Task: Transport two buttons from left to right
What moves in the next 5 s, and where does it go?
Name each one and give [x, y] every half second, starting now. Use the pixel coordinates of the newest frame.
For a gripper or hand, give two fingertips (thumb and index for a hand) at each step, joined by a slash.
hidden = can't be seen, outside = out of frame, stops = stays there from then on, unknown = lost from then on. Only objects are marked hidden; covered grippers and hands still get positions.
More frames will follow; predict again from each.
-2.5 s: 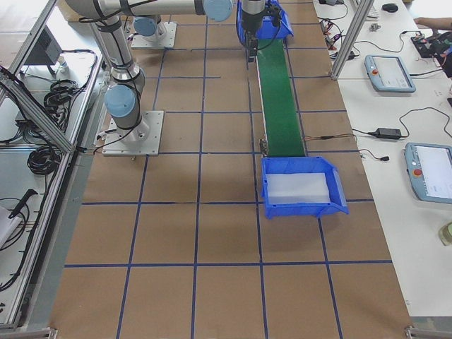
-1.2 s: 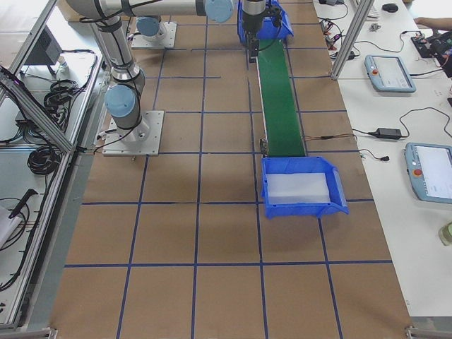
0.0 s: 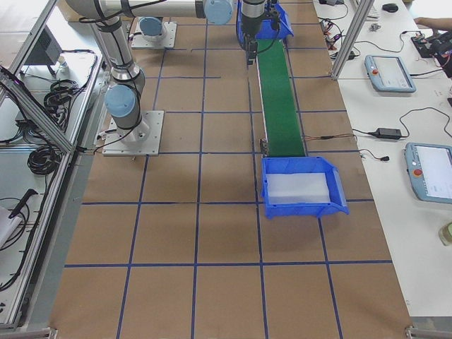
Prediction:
right gripper: [267, 28]/[267, 24] [266, 27]/[266, 24] [266, 27]/[266, 23] [266, 27]/[266, 23] [266, 27]/[266, 24] [266, 28]/[266, 25] [266, 27]/[266, 24] [267, 27]/[267, 24] [269, 31]/[269, 27] [271, 38]/[271, 34] [274, 45]/[274, 40]

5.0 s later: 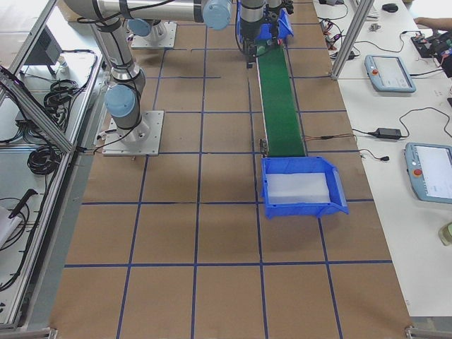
red-capped push button: [274, 43] [274, 45] [275, 47] [275, 49] [275, 51] [275, 53] [276, 55] [276, 57] [276, 59] stops
right gripper: [274, 45]/[274, 40] [271, 38]/[271, 34] [268, 31]/[268, 27] [265, 26]/[265, 22] stops

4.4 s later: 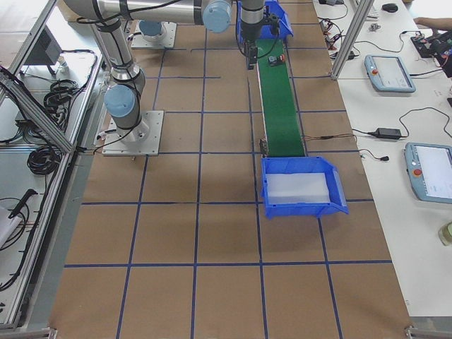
red-capped push button: [276, 60] [277, 62] [277, 64] [277, 65] [278, 67] [278, 69] [279, 71] [279, 73] [279, 75] [280, 77] [280, 79]
yellow-capped push button: hidden hidden hidden hidden [269, 30] [269, 33] [270, 36] [270, 39] hidden hidden hidden
left gripper: [251, 69]/[251, 65] [251, 70]/[251, 65] [251, 70]/[252, 66] [251, 70]/[252, 66] [251, 70]/[252, 66] [252, 71]/[252, 66] [252, 71]/[253, 67] [255, 73]/[256, 69] [264, 78]/[265, 72] [273, 82]/[273, 76] [280, 86]/[280, 79]
right gripper: [263, 30]/[263, 26] [264, 27]/[264, 23] [266, 26]/[266, 22] [269, 28]/[269, 25] [273, 31]/[273, 27] [274, 35]/[274, 31] [274, 39]/[274, 35] [275, 42]/[275, 37] outside outside outside

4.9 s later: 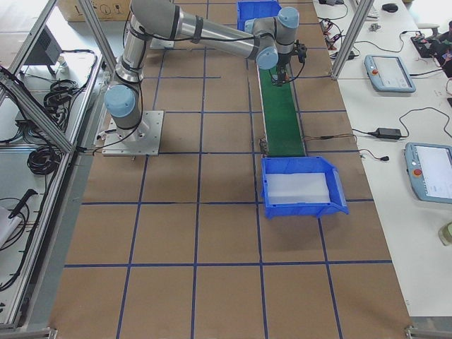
red-capped push button: [280, 78] [280, 80] [281, 82] [281, 84] [283, 86] [286, 100] [288, 123] [292, 142] [296, 159] [301, 172] [305, 180]
left gripper: [280, 85]/[280, 78] [280, 87]/[280, 80] [280, 88]/[280, 81] [280, 89]/[280, 82] [284, 90]/[283, 85] [287, 104]/[286, 99] [290, 127]/[289, 122] [294, 147]/[292, 141] [299, 163]/[296, 158] [304, 177]/[300, 171] [309, 185]/[304, 178]
human hand: outside outside outside [436, 33]/[432, 30] [424, 26]/[419, 24] [418, 23]/[413, 20] stops

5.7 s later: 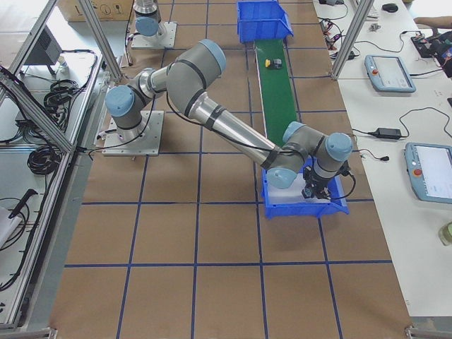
yellow-capped push button: [273, 64] [274, 65] [274, 67] [274, 69] [274, 71] [275, 72] [275, 74] [275, 75] [275, 78] [276, 79] [278, 83]
left gripper: [316, 196]/[310, 189] [322, 189]/[315, 182] [327, 183]/[320, 176] [330, 169]/[323, 162] [324, 128]/[319, 121] [315, 97]/[312, 90] [300, 88]/[299, 82] [289, 84]/[289, 78] [281, 83]/[281, 76] [281, 84]/[281, 77] [283, 87]/[282, 81]

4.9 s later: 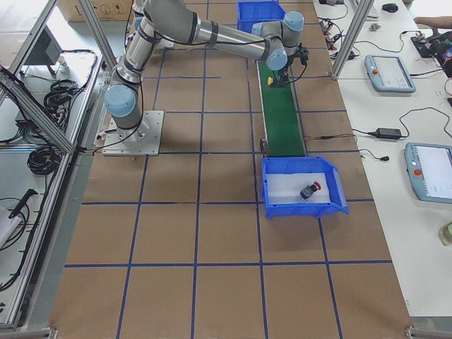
yellow-capped push button: [277, 81] [281, 91] [284, 101] [288, 111] [286, 136] [284, 162] [284, 178] [287, 182] [289, 186] stops
left gripper: [282, 85]/[281, 78] [286, 94]/[285, 88] [291, 104]/[289, 98] [296, 113]/[294, 108] [295, 138]/[292, 133] [293, 164]/[290, 158] [293, 180]/[290, 174] [295, 184]/[291, 177] [297, 188]/[293, 181] [299, 190]/[294, 182] [300, 190]/[293, 179]
human hand: [418, 23]/[413, 20] [410, 19]/[404, 15] [401, 15]/[395, 11] [392, 11]/[385, 7] [392, 11]/[385, 6] [392, 11]/[385, 6] [392, 11]/[386, 6] outside outside outside outside

